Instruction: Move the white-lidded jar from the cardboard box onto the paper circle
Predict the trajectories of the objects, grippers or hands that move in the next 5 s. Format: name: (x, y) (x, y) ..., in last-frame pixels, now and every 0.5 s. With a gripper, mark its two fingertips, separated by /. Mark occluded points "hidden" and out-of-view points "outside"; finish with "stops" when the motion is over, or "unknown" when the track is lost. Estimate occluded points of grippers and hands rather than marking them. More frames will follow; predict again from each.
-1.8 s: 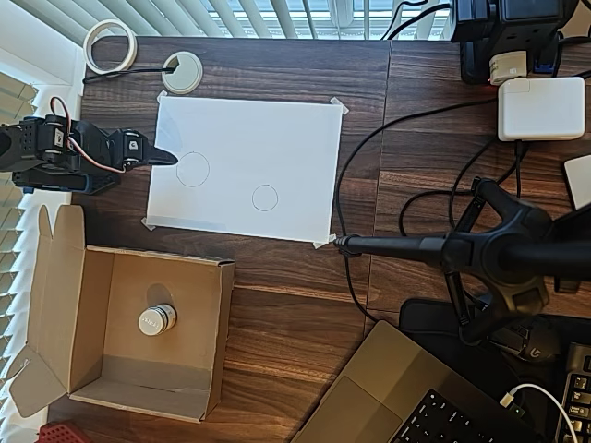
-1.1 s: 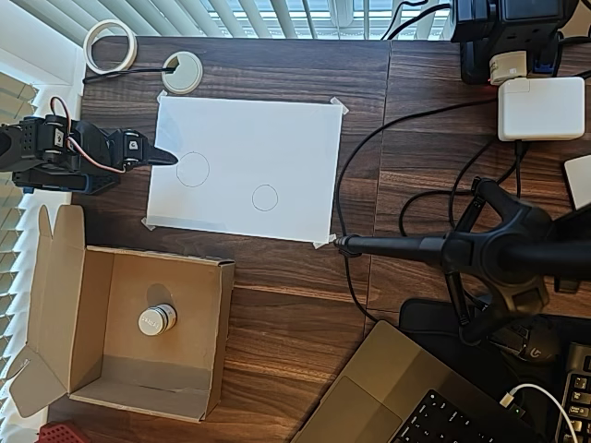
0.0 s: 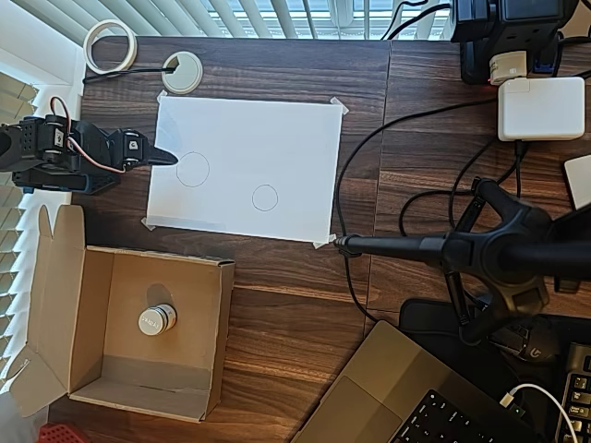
gripper: (177, 162)/(177, 162) (177, 162)/(177, 162) (183, 158)/(194, 144) (196, 174)/(214, 150) (167, 291)/(196, 268) (147, 365)/(177, 346) (152, 368)/(182, 348) (155, 361)/(186, 336) (160, 341)/(187, 314) (162, 331)/(182, 309) (161, 330)/(179, 311)

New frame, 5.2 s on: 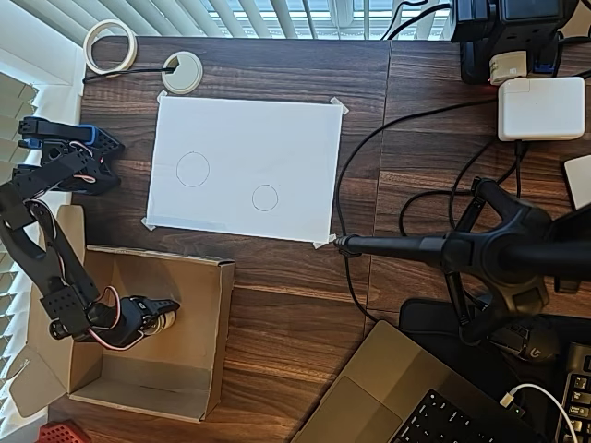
white-lidded jar: (156, 318) (142, 337) (208, 269) (239, 225) (248, 197) (257, 196) (259, 197) (260, 197) (262, 195) stops
gripper: (160, 330)/(178, 311) (148, 353)/(167, 328) (225, 300)/(235, 269) (255, 212)/(253, 185) (261, 205)/(257, 179) (270, 212)/(267, 187) (271, 212)/(267, 187) (271, 212)/(267, 187) (275, 211)/(271, 186) (278, 208)/(274, 183) (280, 207)/(276, 183)

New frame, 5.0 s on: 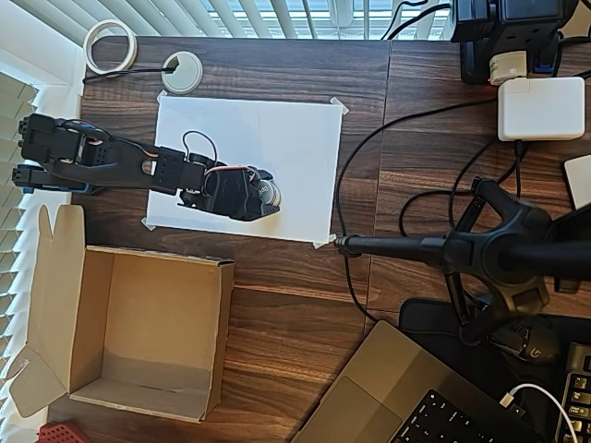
gripper: (280, 207)/(276, 183) (274, 209)/(269, 183) (272, 213)/(269, 166) (261, 211)/(278, 152) (210, 168)/(223, 141) (190, 159)/(195, 149) (194, 163)/(198, 157) (189, 169)/(189, 169) (188, 168)/(188, 168) (188, 173)/(188, 173) (187, 167)/(187, 167)

